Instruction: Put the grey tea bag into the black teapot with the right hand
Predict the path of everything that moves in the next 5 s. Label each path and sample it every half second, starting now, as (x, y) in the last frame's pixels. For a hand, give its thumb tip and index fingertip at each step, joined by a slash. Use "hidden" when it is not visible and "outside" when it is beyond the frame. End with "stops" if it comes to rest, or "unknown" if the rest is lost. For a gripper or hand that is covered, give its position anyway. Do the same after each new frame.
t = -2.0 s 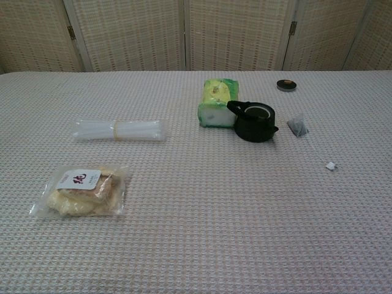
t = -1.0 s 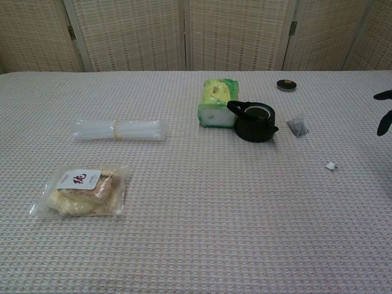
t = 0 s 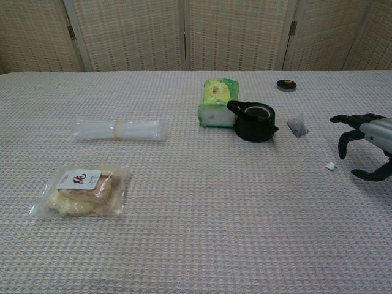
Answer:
grey tea bag: (298, 126) (298, 126) (298, 126) (298, 126) (298, 126) (298, 126) (292, 134) (268, 116) (258, 111) (251, 93) (258, 108)
right robot hand: (352, 171)/(342, 158) (342, 170)/(334, 158) (336, 170)/(331, 161) (330, 168)/(330, 163) (325, 166)/(326, 161) (321, 136)/(324, 131) (312, 84)/(317, 77) (295, 42)/(301, 36) (283, 30)/(290, 25) (278, 31)/(284, 26) (276, 45)/(281, 40)

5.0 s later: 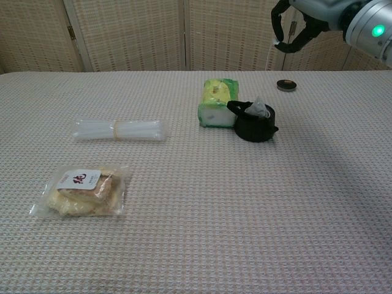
right robot hand: (276, 45)/(281, 40) (285, 62)/(290, 57) (301, 69)/(305, 65) (304, 77)/(307, 72) (305, 92)/(308, 88) (325, 108)/(313, 79) (343, 105)/(325, 69) (357, 35)/(324, 30) (359, 38)/(333, 51) (311, 75)/(297, 80) (287, 85)/(278, 92)

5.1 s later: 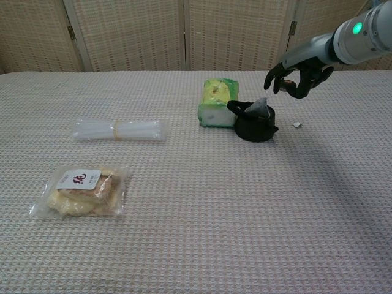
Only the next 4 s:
right robot hand: (284, 85)/(276, 92) (277, 97)/(266, 101) (274, 105)/(264, 109) (274, 110)/(264, 113) (276, 99)/(263, 100) (301, 86)/(279, 87) (391, 55)/(359, 51) outside outside

